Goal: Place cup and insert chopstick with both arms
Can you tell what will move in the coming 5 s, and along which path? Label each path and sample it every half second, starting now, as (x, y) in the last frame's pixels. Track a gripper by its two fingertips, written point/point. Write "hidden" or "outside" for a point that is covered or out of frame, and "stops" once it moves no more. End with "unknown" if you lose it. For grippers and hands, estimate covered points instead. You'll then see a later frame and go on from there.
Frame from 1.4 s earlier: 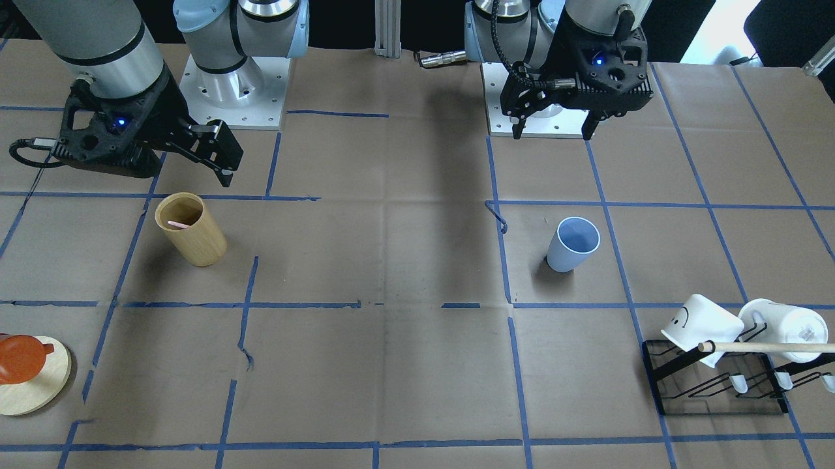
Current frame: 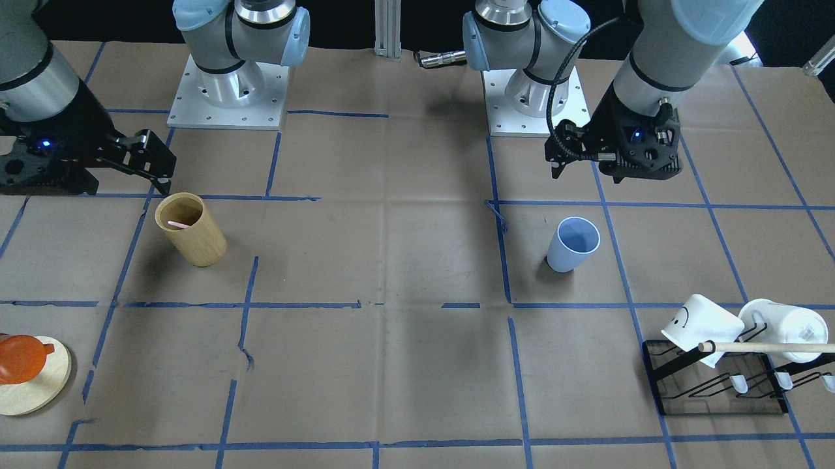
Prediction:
light blue cup: (571, 244) (571, 244) (571, 244) (545, 252) (513, 263) (465, 274) (398, 284) (390, 283) (381, 283) stops
pink chopstick: (187, 229) (187, 229) (187, 229) (189, 230) (192, 230) (188, 223) (176, 203) (186, 191) (196, 179) (230, 206) hidden
robot's left gripper: (610, 179)/(554, 174) (584, 222)/(537, 219) (566, 241)/(534, 238) (552, 243)/(548, 242) (537, 250)/(534, 250) (444, 271)/(442, 271) (374, 279)/(371, 280) (372, 276)/(357, 279) (408, 257)/(356, 264) (494, 194)/(432, 196) (554, 150)/(489, 144)
robot's right gripper: (171, 188)/(103, 187) (160, 201)/(96, 202) (184, 218)/(125, 220) (200, 224)/(144, 227) (191, 229)/(165, 231) (170, 228)/(166, 229) (129, 203)/(125, 203) (115, 185)/(110, 185) (157, 194)/(152, 193) (184, 225)/(179, 225) (300, 278)/(295, 277)

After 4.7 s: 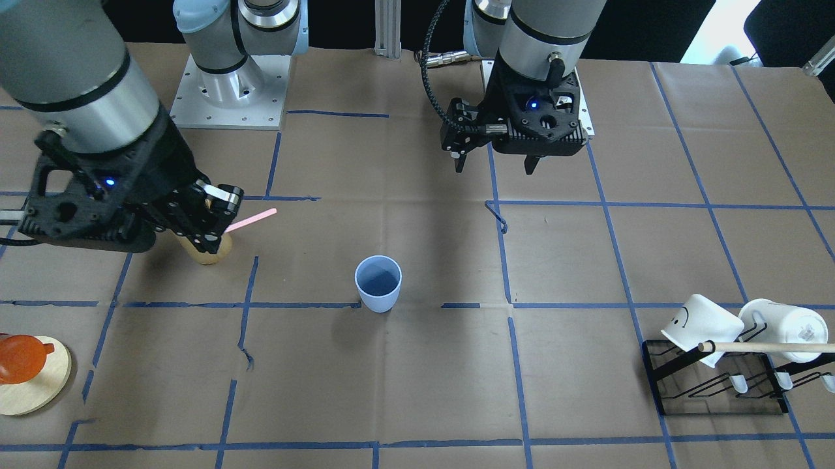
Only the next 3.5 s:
pink chopstick: (247, 221) hidden hidden hidden hidden hidden (377, 293) (377, 293)
robot's left gripper: (523, 171)/(460, 169) (563, 149)/(498, 142) (582, 148)/(517, 144) stops
robot's right gripper: (216, 245)/(211, 245) (340, 288)/(335, 287) (373, 306)/(369, 305) (374, 316)/(370, 316) (375, 315)/(366, 314) (379, 317)/(325, 309) (293, 263)/(220, 254) (231, 205)/(162, 195)

